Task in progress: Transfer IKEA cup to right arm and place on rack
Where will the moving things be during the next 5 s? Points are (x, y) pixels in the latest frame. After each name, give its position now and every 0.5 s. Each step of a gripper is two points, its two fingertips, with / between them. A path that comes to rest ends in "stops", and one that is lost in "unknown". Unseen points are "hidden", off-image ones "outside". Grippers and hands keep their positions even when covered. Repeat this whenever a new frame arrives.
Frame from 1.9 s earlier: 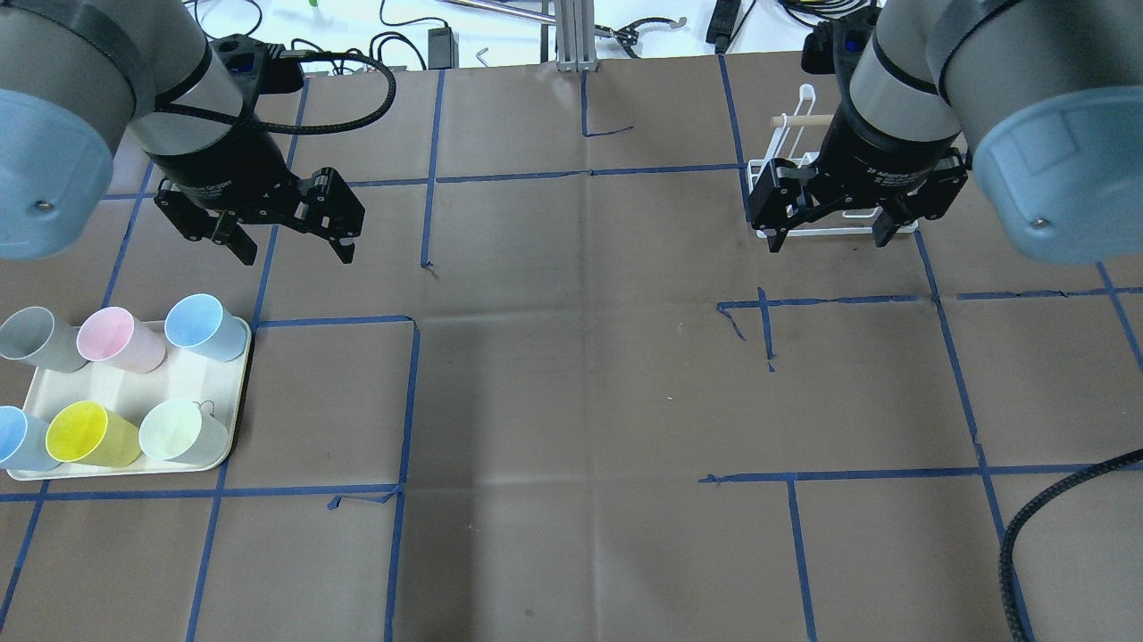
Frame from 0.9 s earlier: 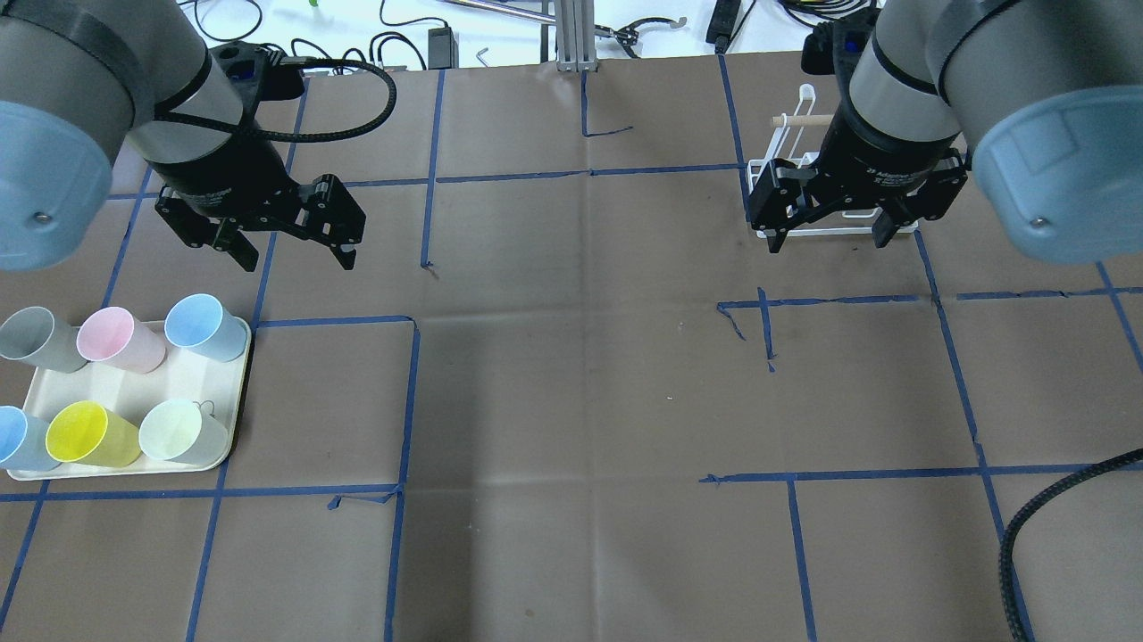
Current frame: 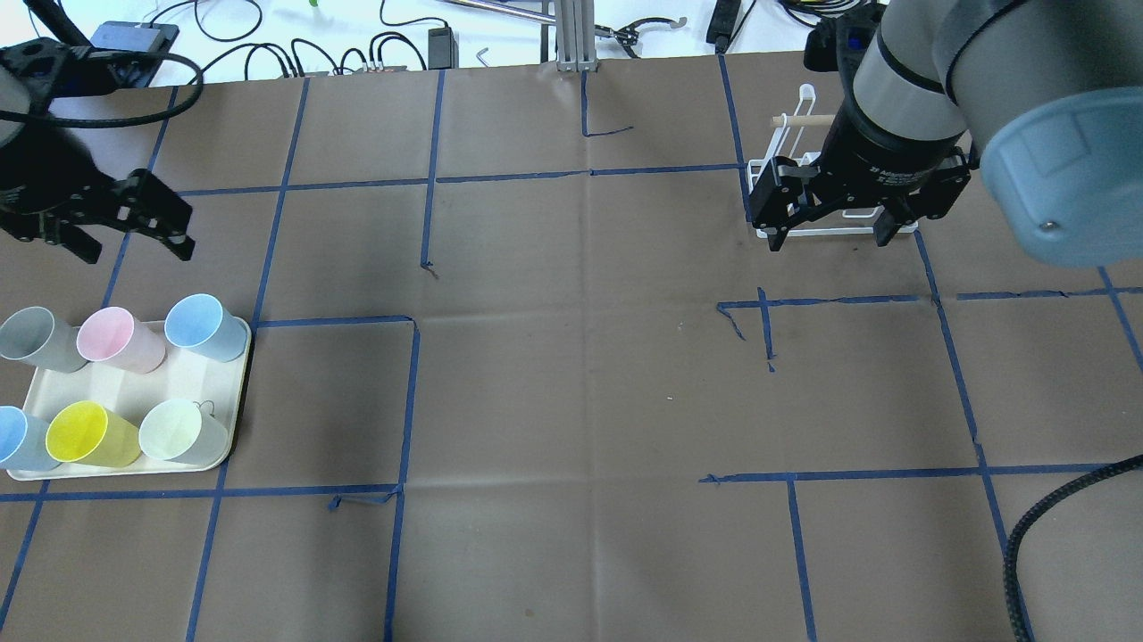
light blue cup: (207, 328) (207, 328) (207, 328) (207, 328) (207, 328) (207, 328) (203, 330) (180, 329) (166, 294) (220, 218) (338, 154)
robot's left gripper: (103, 256)/(191, 252) (53, 267)/(135, 264) (105, 282)/(178, 279) (167, 314)/(234, 312) (187, 323)/(251, 322) (192, 329)/(252, 328) (201, 330)/(238, 330) (204, 329)/(206, 329) (171, 286)/(173, 286) (245, 214)/(247, 214) (355, 150)/(357, 150)
robot's right gripper: (775, 244)/(871, 240) (776, 242)/(872, 239) (775, 243)/(872, 239) (773, 242)/(868, 238) (771, 238)/(866, 233) (752, 191)/(840, 192) (715, 171)/(790, 201) (675, 136)/(727, 197) (649, 76)/(678, 158) (623, 41)/(638, 131) (638, 53)/(643, 142)

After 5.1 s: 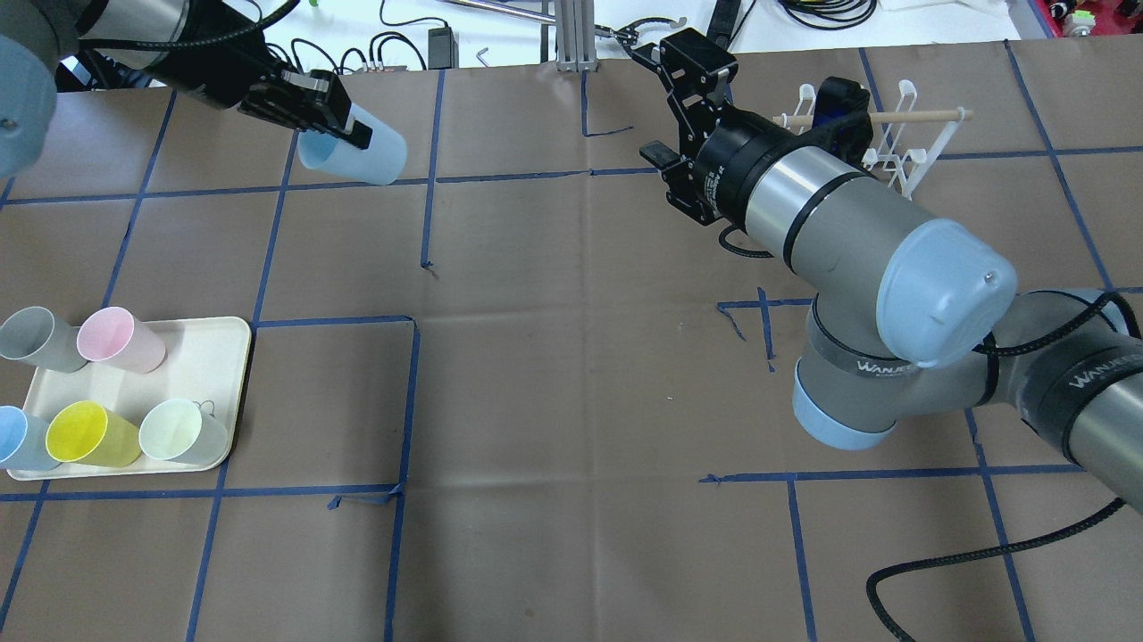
light blue cup: (352, 146) (419, 93) (465, 133) (511, 175) (531, 195) stops
robot's left gripper: (366, 141)/(367, 140) (428, 93)/(429, 93) (476, 146)/(477, 146) (523, 202)/(524, 203) (541, 220)/(542, 221) stops
robot's right gripper: (643, 55)/(647, 143) (662, 82)/(666, 165) (641, 103)/(646, 186) (618, 123)/(622, 206) (602, 142)/(606, 225) (587, 149)/(593, 232) (569, 154)/(578, 237) (553, 164)/(564, 246) (541, 160)/(553, 243) (540, 160)/(551, 234) (538, 164)/(548, 224)

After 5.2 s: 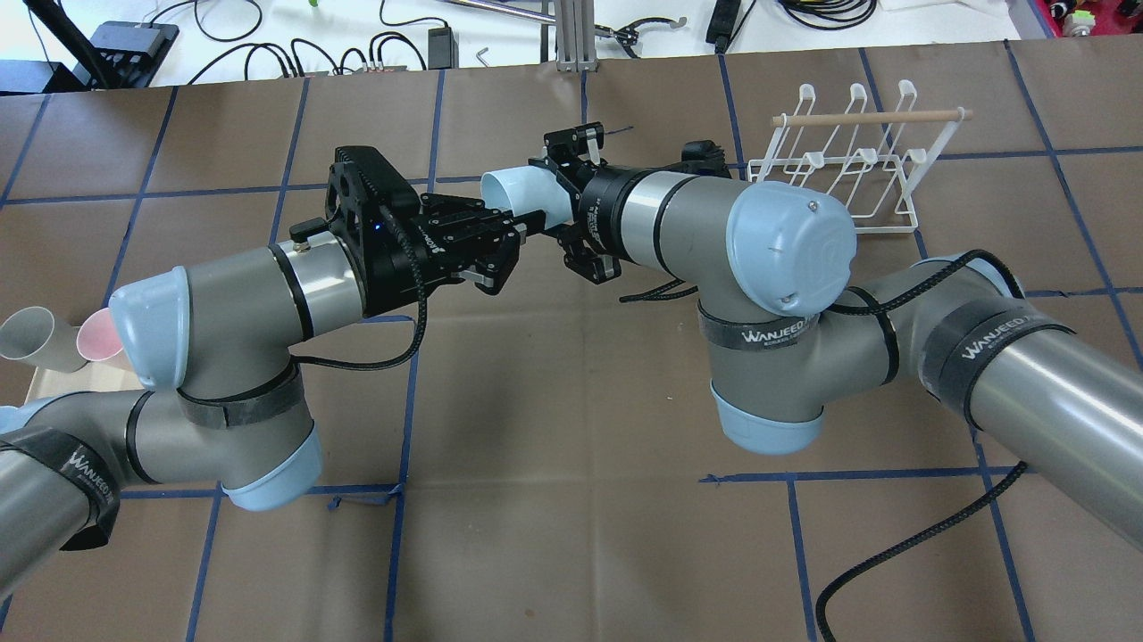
light blue cup: (530, 198) (532, 195) (549, 170) (617, 94) (706, 67) (775, 50) (821, 41) (840, 47) (832, 56) (819, 68) (812, 85)
robot's left gripper: (541, 214)/(544, 217) (524, 201)/(549, 222) (445, 174)/(499, 209) (364, 153)/(421, 170) (296, 159)/(363, 153) (259, 232)/(344, 221) (242, 255)/(333, 243) (238, 255)/(330, 243) (193, 276)/(285, 269) (85, 354)/(172, 354) (52, 408)/(135, 410)
robot's right gripper: (538, 164)/(547, 224) (538, 165)/(547, 224) (555, 135)/(565, 196) (625, 51)/(640, 108) (704, 29)/(733, 72) (769, 3)/(812, 25) (808, 5)/(856, 14) (823, 27)/(869, 34) (816, 37)/(862, 43) (798, 50)/(843, 55) (795, 60)/(840, 65)

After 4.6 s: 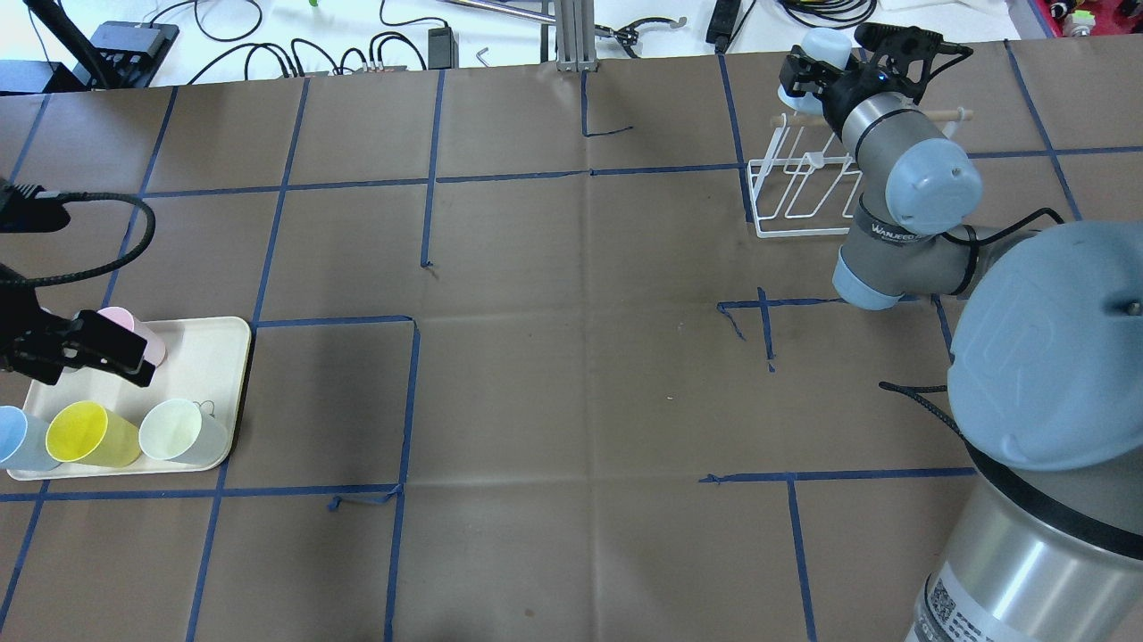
light blue cup: (816, 71) (811, 89) (803, 112) stops
white cup: (184, 433) (184, 433) (184, 433) (184, 433) (183, 433) (181, 433) (148, 405) (132, 324) (200, 216) (315, 117) (427, 62)
robot's left gripper: (65, 373)/(151, 374) (57, 410)/(139, 412) (105, 415)/(179, 418) (149, 429)/(217, 431) (164, 441)/(230, 443) (183, 442)/(214, 443) (172, 414)/(174, 414) (147, 326)/(149, 326) (196, 207)/(198, 208) (326, 116)/(328, 116) (434, 69)/(435, 70)
robot's right gripper: (797, 53)/(842, 58) (795, 62)/(840, 66) (789, 63)/(852, 65) (800, 29)/(867, 31) outside (742, 2)/(817, 7) (728, 54)/(793, 83) (704, 100)/(751, 148) (693, 126)/(721, 189) (697, 127)/(710, 200) (695, 131)/(699, 208)

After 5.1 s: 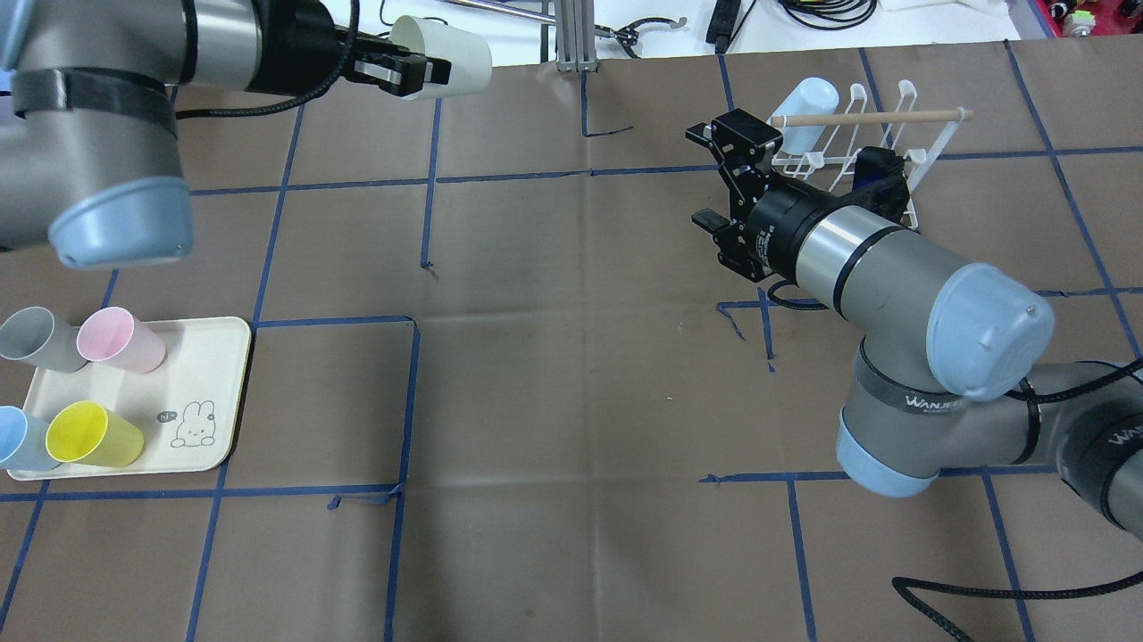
white cup: (439, 57) (508, 108) (544, 158) (566, 175) (568, 175) (568, 175) (567, 176) (566, 177) (563, 180) (561, 181) (581, 141)
robot's left gripper: (444, 71)/(446, 72) (521, 126)/(523, 127) (550, 182)/(552, 183) (572, 200)/(573, 201) (573, 201)/(575, 202) (573, 200)/(575, 202) (573, 200)/(575, 201) (573, 199)/(574, 200) (570, 193)/(575, 197) (533, 176)/(584, 210) (453, 144)/(508, 171)
robot's right gripper: (694, 133)/(698, 210) (681, 142)/(682, 221) (655, 145)/(652, 226) (616, 152)/(617, 235) (607, 152)/(609, 235) (589, 144)/(593, 226) (580, 129)/(585, 212) (574, 140)/(579, 200) (567, 143)/(571, 202) (566, 142)/(572, 200) (585, 99)/(591, 157)

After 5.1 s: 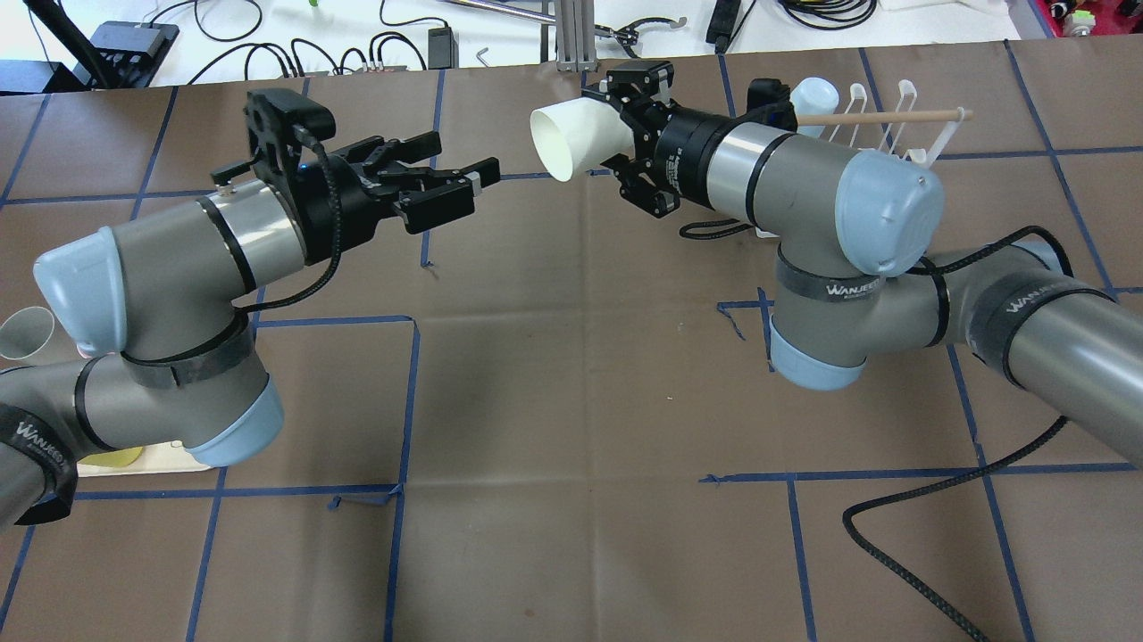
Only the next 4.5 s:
white cup: (584, 136) (686, 89) (785, 67) (864, 45) (923, 25) (923, 31) (916, 49) (917, 70) (906, 100) (902, 111)
robot's left gripper: (441, 141)/(496, 165) (351, 142)/(413, 138) (266, 218)/(343, 207) (240, 261)/(329, 251) (241, 259)/(331, 249) (243, 257)/(332, 246) stops
robot's right gripper: (592, 92)/(599, 149) (687, 44)/(705, 92) (790, 27)/(823, 57) (857, 0)/(903, 10) outside (905, 0)/outside (895, 26)/(942, 24) (897, 53)/(942, 51) (901, 39)/(969, 36) outside

